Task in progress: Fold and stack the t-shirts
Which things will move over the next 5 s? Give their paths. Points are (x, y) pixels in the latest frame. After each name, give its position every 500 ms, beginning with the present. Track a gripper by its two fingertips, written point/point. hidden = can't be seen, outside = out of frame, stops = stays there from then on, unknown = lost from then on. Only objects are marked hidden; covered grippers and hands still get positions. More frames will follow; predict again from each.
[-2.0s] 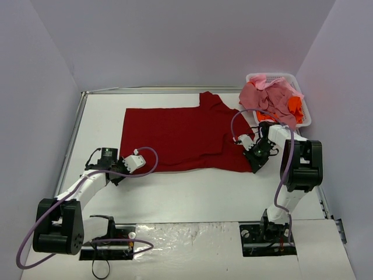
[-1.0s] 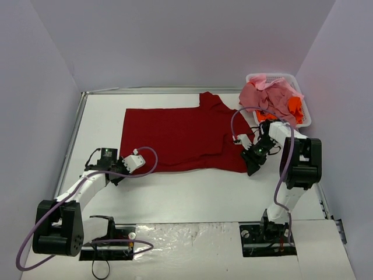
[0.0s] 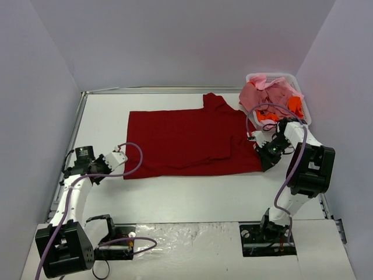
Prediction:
dark red t-shirt: (194, 141) (195, 142) (195, 142) (195, 142) (190, 144) (186, 146) (184, 151) stops
left gripper: (98, 184)/(106, 175) (105, 185)/(113, 177) (120, 187)/(130, 180) (122, 184)/(129, 179) (112, 185)/(120, 178) (105, 186)/(114, 179) (102, 190)/(111, 184) (107, 175)/(114, 169) (111, 169)/(118, 164) stops
right gripper: (262, 170)/(265, 171) (261, 173)/(264, 174) (260, 173)/(262, 174) (258, 173)/(261, 174) (259, 173)/(262, 174) (259, 173)/(262, 174) (261, 169)/(265, 170) (241, 152)/(251, 154) (222, 151)/(232, 157) (222, 156)/(232, 163) (220, 163)/(234, 170)

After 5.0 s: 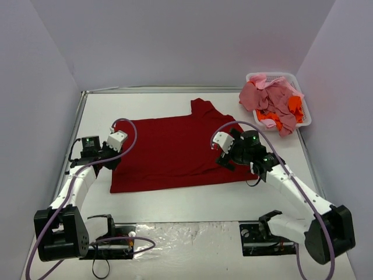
right gripper: (220, 163)/(234, 170) (221, 176)/(237, 182) (216, 176)/(230, 183) (223, 172)/(235, 179) (225, 172)/(237, 178) (226, 166)/(236, 170) (224, 168)/(232, 170) (220, 172)/(225, 174) (220, 169)/(224, 171) (220, 165)/(224, 165) (218, 155)/(222, 156)

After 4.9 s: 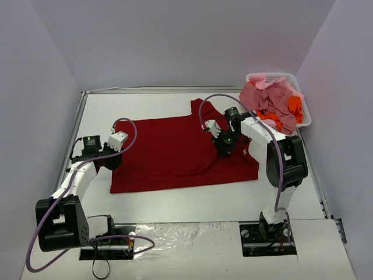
left gripper: (114, 171)/(120, 166) (114, 171)/(120, 166) (114, 171)/(120, 165) (113, 168)/(119, 163) (111, 162)/(118, 157) (109, 130)/(114, 126) (116, 130)/(121, 129) (116, 127)/(120, 126) (120, 123)/(125, 122) (121, 125)/(124, 124) (121, 128)/(124, 126)
right gripper: (219, 156)/(223, 156) (211, 152)/(215, 152) (206, 153)/(210, 154) (202, 144)/(209, 147) (198, 120)/(210, 128) (205, 103)/(216, 114) (206, 97)/(217, 109) (207, 101)/(218, 113) stops

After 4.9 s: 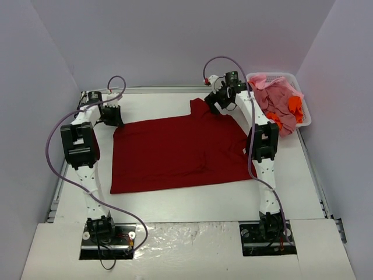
dark red t-shirt: (184, 151) (184, 151) (184, 151) (184, 151) (184, 151) (184, 151) (184, 151) (185, 150) (185, 153) (185, 158) (185, 162)
left gripper: (121, 127)/(124, 125) (122, 130)/(125, 129) (122, 131)/(125, 130) (123, 131)/(126, 130) (122, 132)/(125, 131) (122, 132)/(125, 131) (121, 131)/(124, 130) (120, 130)/(123, 129) (121, 136)/(124, 134) (121, 144)/(124, 142) (122, 152)/(124, 151)
right gripper: (207, 101)/(217, 114) (214, 103)/(222, 106) (209, 102)/(218, 105) (203, 100)/(211, 106) (203, 101)/(210, 106) (205, 103)/(209, 107) (207, 103)/(210, 105) (211, 98)/(214, 101) (215, 105)/(218, 107) (219, 120)/(221, 122) (221, 134)/(223, 135)

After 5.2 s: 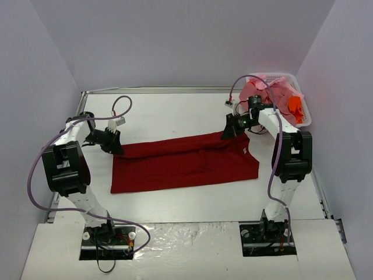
left gripper: (122, 155)/(124, 154) (122, 161)/(125, 160) (121, 167)/(124, 166) (120, 173)/(122, 171) (121, 172)/(124, 170) (119, 168)/(122, 166) stops
right gripper: (221, 138)/(223, 139) (221, 147)/(224, 148) (220, 154)/(223, 155) (220, 160)/(223, 161) (227, 165)/(234, 166) (229, 150)/(238, 153) (226, 139)/(235, 142) (230, 146)/(237, 148) (242, 156)/(248, 158) (246, 159)/(252, 160) (238, 152)/(245, 155)

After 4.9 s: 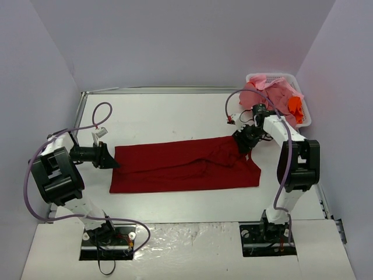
right gripper: (240, 152)/(247, 154) (232, 154)/(239, 156) (235, 155)/(240, 156) (240, 158)/(244, 159) (243, 163)/(248, 164) (241, 162)/(249, 164) (234, 156)/(243, 157) (223, 155)/(231, 157) (225, 166)/(233, 167) (226, 173)/(233, 174) (234, 176)/(241, 177)

